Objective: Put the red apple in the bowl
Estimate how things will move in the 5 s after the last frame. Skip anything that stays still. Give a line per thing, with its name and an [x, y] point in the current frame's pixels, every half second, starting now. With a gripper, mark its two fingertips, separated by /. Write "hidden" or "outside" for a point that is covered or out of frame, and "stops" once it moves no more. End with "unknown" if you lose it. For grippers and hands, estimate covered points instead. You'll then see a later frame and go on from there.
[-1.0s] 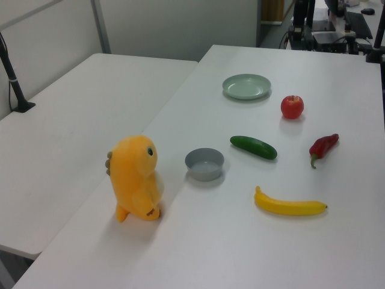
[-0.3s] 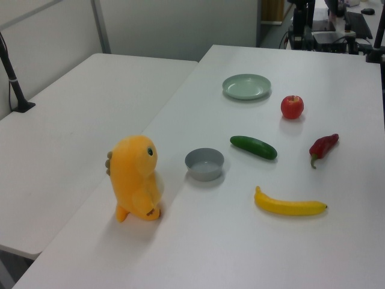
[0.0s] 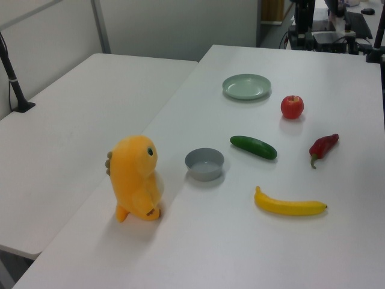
red apple: [292, 107] [292, 107] [292, 107] [292, 107] [290, 107] [286, 90] [269, 65] [232, 103] [209, 137] [206, 146] [203, 158]
gripper: [299, 37]/[301, 46] [298, 64]/[303, 75] [293, 91]/[299, 104] [294, 99]/[301, 113] [295, 103]/[300, 113] [290, 88]/[294, 98] [273, 63]/[277, 72] [240, 102]/[238, 113] [216, 139]/[214, 150] [211, 150]/[209, 161] [212, 138]/[208, 154]

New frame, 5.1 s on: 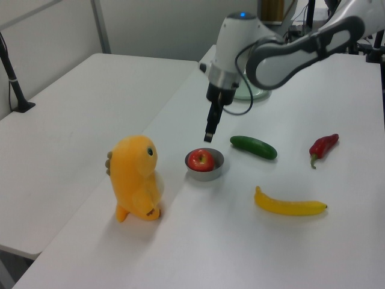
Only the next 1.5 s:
gripper: [212, 127]/[208, 142] [252, 66]/[248, 79] [320, 23]/[314, 33] [302, 37]/[297, 47]

